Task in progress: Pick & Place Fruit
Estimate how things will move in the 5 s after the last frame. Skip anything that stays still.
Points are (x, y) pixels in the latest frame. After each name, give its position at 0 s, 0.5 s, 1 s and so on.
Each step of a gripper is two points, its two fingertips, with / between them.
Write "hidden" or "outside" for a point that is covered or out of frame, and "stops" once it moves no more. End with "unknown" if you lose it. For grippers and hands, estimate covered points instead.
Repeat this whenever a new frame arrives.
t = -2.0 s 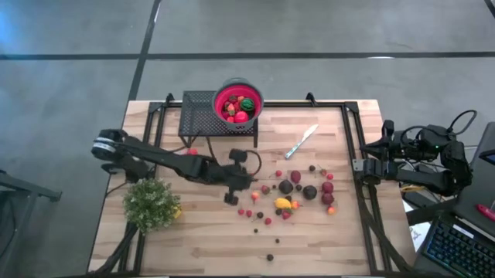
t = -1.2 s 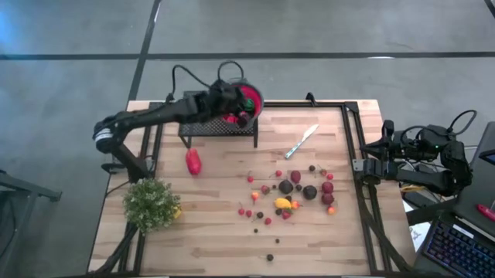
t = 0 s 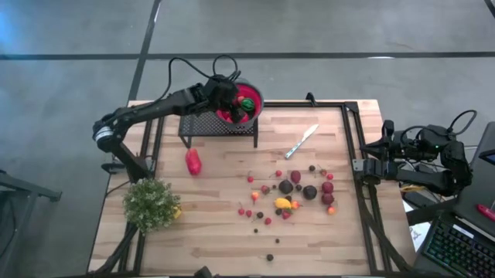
red cherry: (241, 212) (241, 212) (241, 212) (241, 212) (241, 212) (241, 212) hidden hidden hidden hidden (260, 178)
robot's left gripper: (234, 92)/(242, 101) (250, 107)/(254, 119) (261, 144)/(260, 157) (256, 177)/(252, 190) (251, 196)/(246, 208) (243, 201)/(238, 212) (245, 207)/(239, 217) (247, 211)/(241, 221) (245, 214)/(241, 219) (247, 213)/(244, 218) (257, 177)/(255, 185)

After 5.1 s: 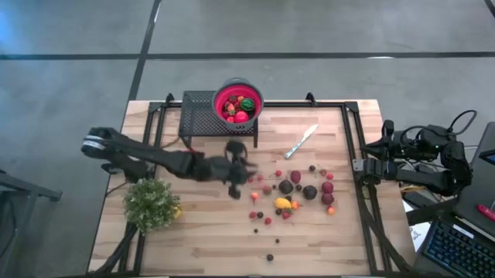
red cherry: (260, 178) (261, 148) (271, 146) stops
robot's left gripper: (257, 165)/(256, 171) (253, 141)/(253, 143) (257, 157)/(257, 167) (257, 167)/(258, 175) (254, 171)/(256, 179) (252, 174)/(253, 182) (251, 175)/(253, 182) (252, 176)/(253, 182) (263, 171)/(265, 178) (269, 136)/(271, 144) (243, 98)/(247, 104)

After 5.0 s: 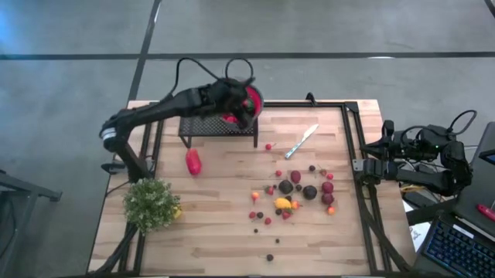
robot's left gripper: (243, 98)/(247, 104) (230, 93)/(235, 99) (232, 89)/(239, 99) (250, 117)/(253, 129) (257, 156)/(255, 170) (259, 184)/(254, 197) (256, 199)/(250, 211) (255, 207)/(249, 218) (257, 212)/(250, 223) (257, 216)/(252, 223) (252, 208)/(250, 215)

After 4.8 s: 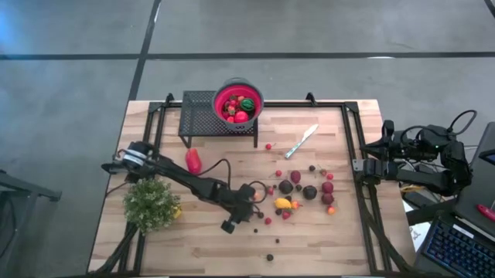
small red berry: hidden (251, 192) (240, 136) (233, 102) (234, 100) hidden (237, 107) stops
robot's left gripper: (254, 215)/(251, 221) (254, 189)/(253, 196) (241, 129)/(244, 135) (229, 95)/(234, 100) (231, 93)/(238, 101) (238, 89)/(246, 101) (231, 122)/(239, 133) (228, 145)/(235, 157) (227, 202)/(225, 215) (209, 213)/(205, 224) (199, 209)/(195, 220)

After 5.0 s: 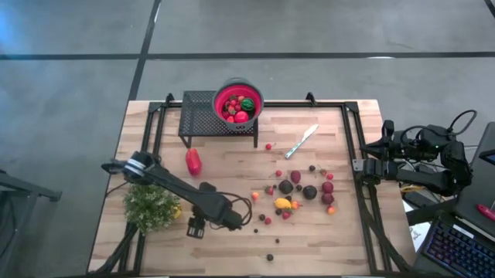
robot's left gripper: (199, 209)/(195, 220) (187, 208)/(185, 219) (187, 208)/(184, 219) (193, 211)/(199, 220) (190, 204)/(191, 216) (188, 204)/(186, 215) (185, 205)/(181, 218) (183, 202)/(178, 218) (180, 203)/(174, 222) stops

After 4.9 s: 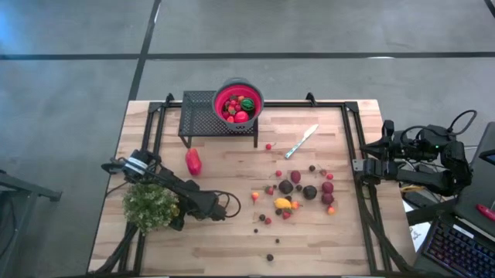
yellow fruit: (176, 206) (176, 206) (177, 205) (178, 205) (178, 205) (179, 205) (179, 206) (179, 213) (179, 214) (182, 213) (189, 212)
robot's left gripper: (182, 201)/(174, 219) (187, 204)/(180, 217) (182, 201)/(180, 215) (183, 202)/(180, 214) (186, 203)/(182, 214) (194, 199)/(190, 212) (185, 205)/(187, 218) (180, 210)/(182, 223) (181, 209)/(182, 222) (182, 211)/(183, 222) (188, 209)/(190, 220)

